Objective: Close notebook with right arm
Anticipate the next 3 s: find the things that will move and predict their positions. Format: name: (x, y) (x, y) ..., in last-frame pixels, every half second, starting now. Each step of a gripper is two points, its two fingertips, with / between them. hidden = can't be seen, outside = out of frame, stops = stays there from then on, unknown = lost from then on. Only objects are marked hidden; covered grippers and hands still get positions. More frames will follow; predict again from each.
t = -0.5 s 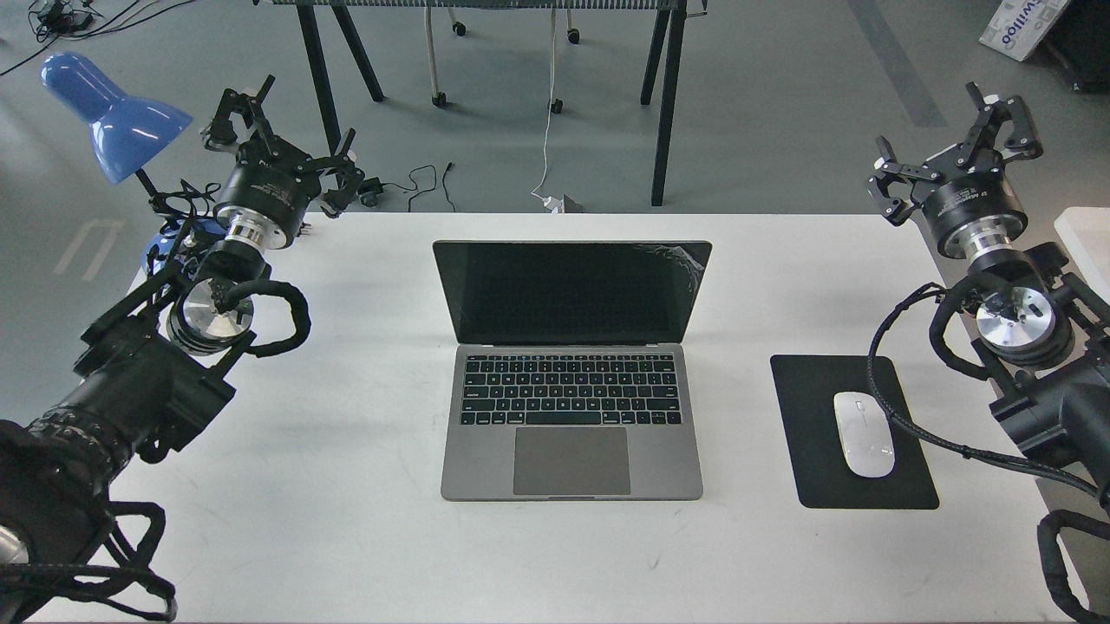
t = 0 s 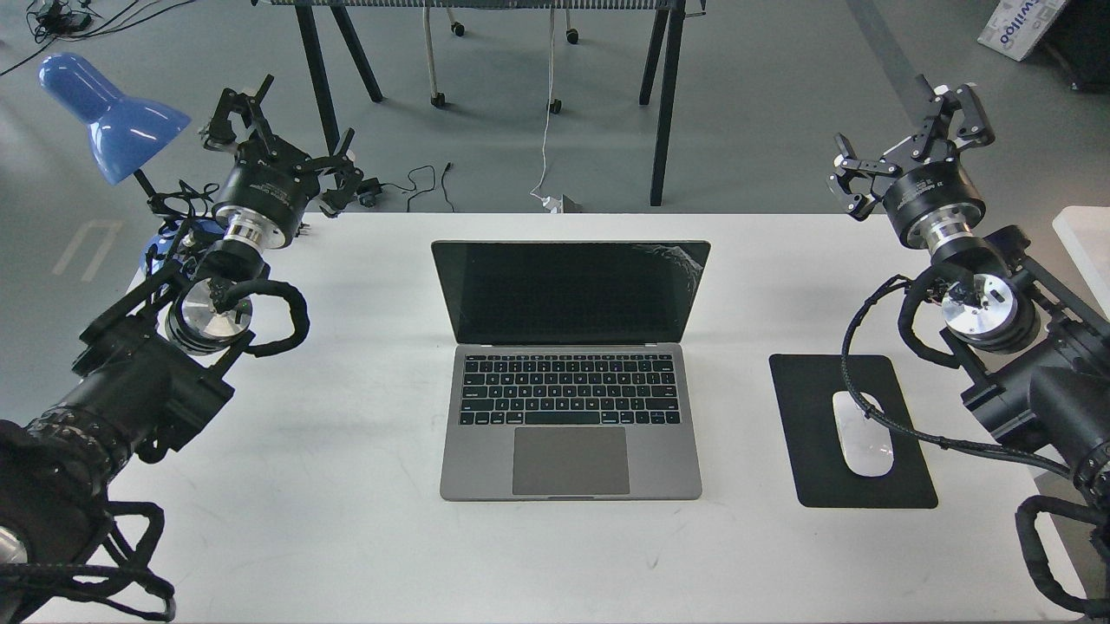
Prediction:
grey laptop: (571, 369) (571, 385) (571, 402) (571, 415) stops
robot's right gripper: (921, 80)/(844, 134) (734, 103)/(686, 169) (681, 179)/(656, 249) (639, 292)/(635, 357) (629, 383)/(640, 443) (640, 312)/(640, 374) (849, 47)/(782, 120)

